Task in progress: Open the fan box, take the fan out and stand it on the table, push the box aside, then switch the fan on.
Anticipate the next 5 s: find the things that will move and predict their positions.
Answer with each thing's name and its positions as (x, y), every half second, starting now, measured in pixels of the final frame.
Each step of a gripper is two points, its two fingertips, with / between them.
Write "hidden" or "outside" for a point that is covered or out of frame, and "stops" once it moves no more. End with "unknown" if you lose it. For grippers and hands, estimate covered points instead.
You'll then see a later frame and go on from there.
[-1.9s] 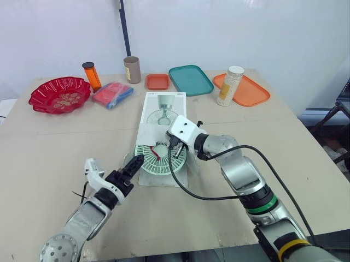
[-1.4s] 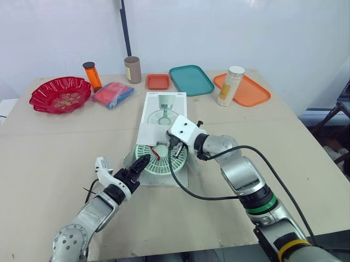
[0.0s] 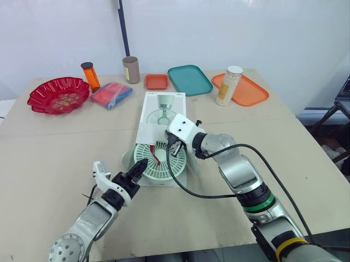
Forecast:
mint green desk fan: (160, 151) (157, 158) (153, 165) (150, 172) (147, 178) (146, 182) (143, 184) (140, 183) (137, 183) stops
left gripper: (148, 159)/(145, 166) (143, 167)/(141, 175) (138, 176)/(136, 183) (133, 186)/(132, 192) (130, 193)/(129, 199) (130, 198)/(129, 204) (126, 200)/(125, 206) (119, 200)/(119, 206) (110, 201)/(109, 207) (98, 206)/(92, 211) (87, 201)/(87, 211)
right gripper: (165, 134)/(157, 142) (165, 134)/(157, 143) (166, 135)/(157, 143) (165, 135)/(157, 144) (165, 135)/(157, 144) (165, 134)/(157, 144) (164, 134)/(156, 144) (164, 134)/(156, 144) (164, 134)/(157, 144) (164, 133)/(157, 144) (170, 128)/(163, 144)

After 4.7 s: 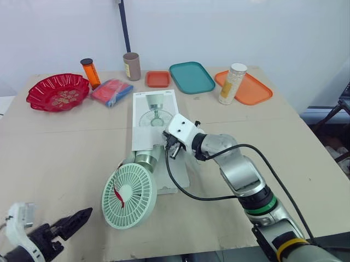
mint green desk fan: (136, 183) (135, 183) (134, 182) (135, 182) (136, 181) (136, 181) (138, 181) (143, 182) (146, 183) (148, 182) (150, 181)
left gripper: (92, 207)/(85, 212) (83, 197)/(89, 210) (77, 187)/(93, 207) (88, 177)/(99, 200) (99, 168)/(106, 193) (109, 164)/(111, 190) (115, 168)/(115, 193) (122, 164)/(122, 187) (127, 162)/(126, 184) (132, 166)/(131, 183) (138, 169)/(136, 182)
right gripper: (164, 133)/(157, 144) (175, 125)/(167, 145) (185, 120)/(177, 148) (191, 129)/(188, 158) (197, 137)/(199, 168) (200, 145)/(204, 178) (198, 149)/(203, 186) (197, 148)/(202, 184) (196, 148)/(201, 184) stops

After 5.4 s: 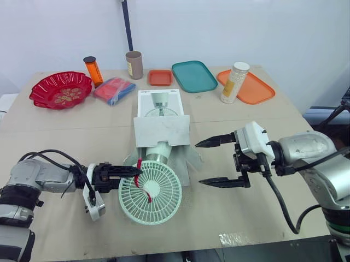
mint green desk fan: (151, 181) (151, 178) (151, 176) (151, 174) (153, 151) (148, 169) (144, 181) (138, 181) (123, 162) (73, 133) (22, 131)
white cardboard fan box: (161, 137) (161, 137) (161, 137) (161, 137) (160, 127) (156, 133) (154, 136) stops
left gripper: (142, 172)/(139, 182) (142, 170)/(139, 180) (141, 168)/(139, 179) (141, 166)/(138, 177) (138, 137)/(136, 157) (134, 154)/(131, 174) (129, 163)/(126, 186) (120, 158)/(117, 186) (99, 138)/(99, 174) (47, 113)/(53, 148) outside
right gripper: (195, 146)/(199, 181) (197, 144)/(201, 179) (200, 142)/(203, 177) (200, 140)/(204, 175) (199, 137)/(201, 171) (200, 136)/(201, 170) (202, 138)/(205, 172) (203, 135)/(206, 169) (200, 132)/(204, 165) (195, 136)/(200, 168) (185, 129)/(187, 161)

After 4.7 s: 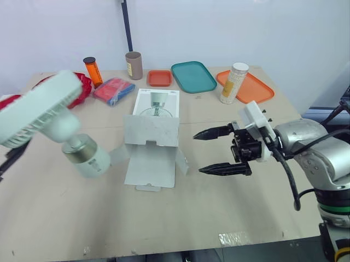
mint green desk fan: (50, 121) (3, 138) (22, 134) (30, 131) (38, 128) (43, 127) (44, 129) (44, 131) (41, 131) (43, 131) (40, 133)
left gripper: (25, 104)/(33, 136) outside outside outside outside (9, 120)/(33, 132) (12, 130)/(40, 138) (13, 138)/(44, 142) (9, 139)/(42, 142) (16, 140)/(50, 144) (22, 147)/(60, 151)
right gripper: (192, 138)/(199, 170) (180, 123)/(180, 155) (168, 114)/(165, 147) (167, 115)/(164, 149) (165, 116)/(162, 150) stops

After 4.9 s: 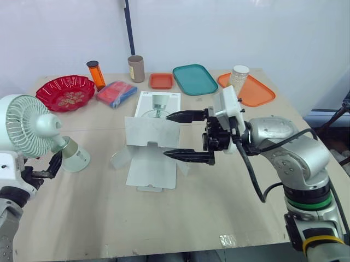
white cardboard fan box: (154, 136) (154, 136) (154, 136) (154, 136) (154, 136) (153, 136) (152, 135) (155, 137) (164, 142) (174, 147) (198, 153)
left gripper: (23, 145)/(62, 150) (18, 152)/(55, 154) (11, 183)/(43, 185) (64, 185)/(80, 211) (89, 164)/(103, 195) (95, 151)/(111, 178) (99, 154)/(116, 178) (104, 154)/(121, 177) (110, 152)/(126, 174) (117, 147)/(131, 170) (130, 142)/(142, 166)
right gripper: (165, 118)/(163, 153) (165, 118)/(163, 153) (170, 123)/(167, 157) (180, 142)/(173, 172) (187, 146)/(176, 170) (185, 143)/(174, 160) (178, 143)/(171, 152) (179, 142)/(175, 146) (192, 141)/(188, 145) (207, 142)/(204, 146) (234, 150)/(231, 155)

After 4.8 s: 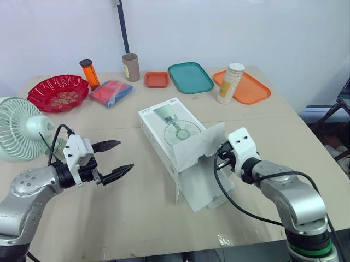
white cardboard fan box: (184, 152) (214, 154) (245, 156) (273, 157) (291, 155) (294, 154) (294, 152) stops
left gripper: (121, 142)/(135, 164) (140, 143)/(150, 167) (159, 143)/(165, 168) (171, 142)/(177, 168) (171, 143)/(178, 169) (170, 144)/(177, 170) (171, 144)/(178, 169) (169, 145)/(176, 170) (152, 151)/(162, 175) (115, 161)/(135, 179) (83, 172)/(111, 182)
right gripper: (221, 146)/(218, 151) (249, 154)/(246, 159) (281, 160)/(277, 165) (316, 161)/(312, 166) (335, 160)/(331, 165) (338, 157)/(328, 166) (341, 153)/(322, 168) (313, 156)/(301, 175) (241, 144)/(230, 177) (201, 135)/(193, 165) (184, 141)/(180, 170)

